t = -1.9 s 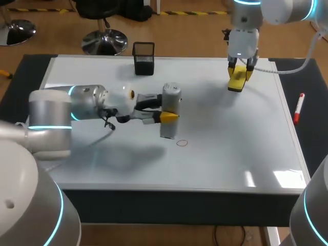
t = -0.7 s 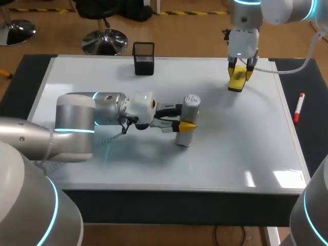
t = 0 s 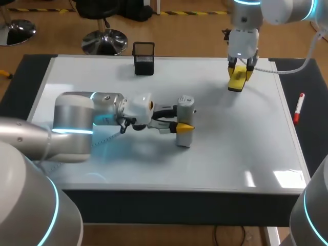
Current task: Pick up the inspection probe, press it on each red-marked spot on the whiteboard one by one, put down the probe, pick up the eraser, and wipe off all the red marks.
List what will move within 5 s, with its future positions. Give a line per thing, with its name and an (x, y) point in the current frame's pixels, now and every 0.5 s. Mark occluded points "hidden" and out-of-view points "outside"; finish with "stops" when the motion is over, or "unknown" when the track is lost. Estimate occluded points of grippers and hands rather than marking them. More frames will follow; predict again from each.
grey cylindrical inspection probe: (185, 121) (184, 120) (181, 114) (165, 99) (143, 85) (125, 77) (119, 76) stops
yellow whiteboard eraser: (238, 78) (238, 78) (238, 78) (238, 78) (238, 78) (238, 78) (238, 78) (236, 79) (221, 85) (195, 96) (183, 110)
robot's left gripper: (191, 119) (190, 119) (188, 111) (171, 95) (148, 80) (128, 70) (121, 70) stops
robot's right gripper: (241, 76) (241, 76) (241, 76) (241, 76) (241, 76) (241, 76) (241, 76) (241, 76) (225, 83) (192, 94) (174, 107)

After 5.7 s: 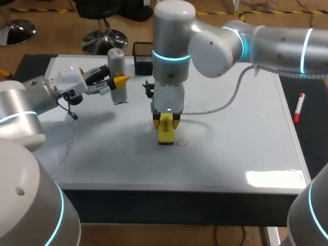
yellow whiteboard eraser: (166, 129) (165, 137) (166, 138) (168, 140) (172, 143) (183, 146) (198, 149) (210, 137) (220, 117) (226, 97) (218, 79)
robot's right gripper: (167, 126) (166, 135) (166, 134) (167, 137) (171, 140) (186, 145) (204, 147) (206, 137) (222, 114) (229, 95) (220, 76)

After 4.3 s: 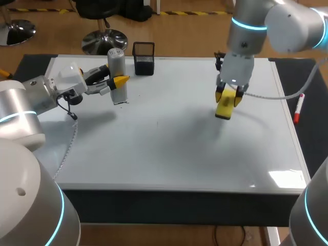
yellow whiteboard eraser: (226, 105) (225, 86) (207, 69) (203, 65) (200, 61) (198, 64) (195, 67) (192, 67) (188, 66) (187, 66) (186, 67)
robot's right gripper: (228, 102) (227, 84) (208, 66) (200, 61) (201, 58) (200, 60) (196, 64) (191, 63) (189, 63) stops

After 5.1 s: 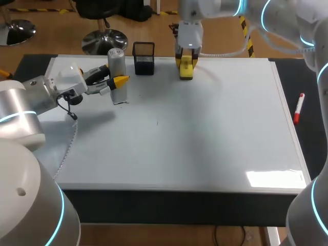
robot's right gripper: (187, 65) (187, 65) (188, 65) (196, 57) (206, 43) (215, 36) (221, 30) (226, 30) (230, 30) stops

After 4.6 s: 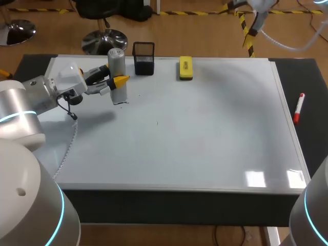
grey cylindrical inspection probe: (118, 77) (120, 72) (123, 64) (130, 44) (137, 27) (143, 23) (144, 30) (145, 36) (145, 41) (145, 44) (144, 46)
robot's left gripper: (120, 70) (120, 70) (127, 58) (136, 40) (140, 21) (145, 19) (147, 24) (149, 30) (148, 36) stops

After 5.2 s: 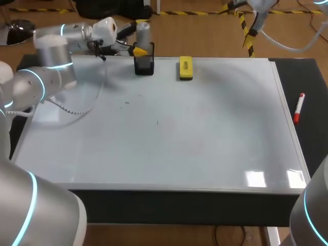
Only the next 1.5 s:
robot's left gripper: (148, 35) (140, 31) (125, 33) (117, 42)

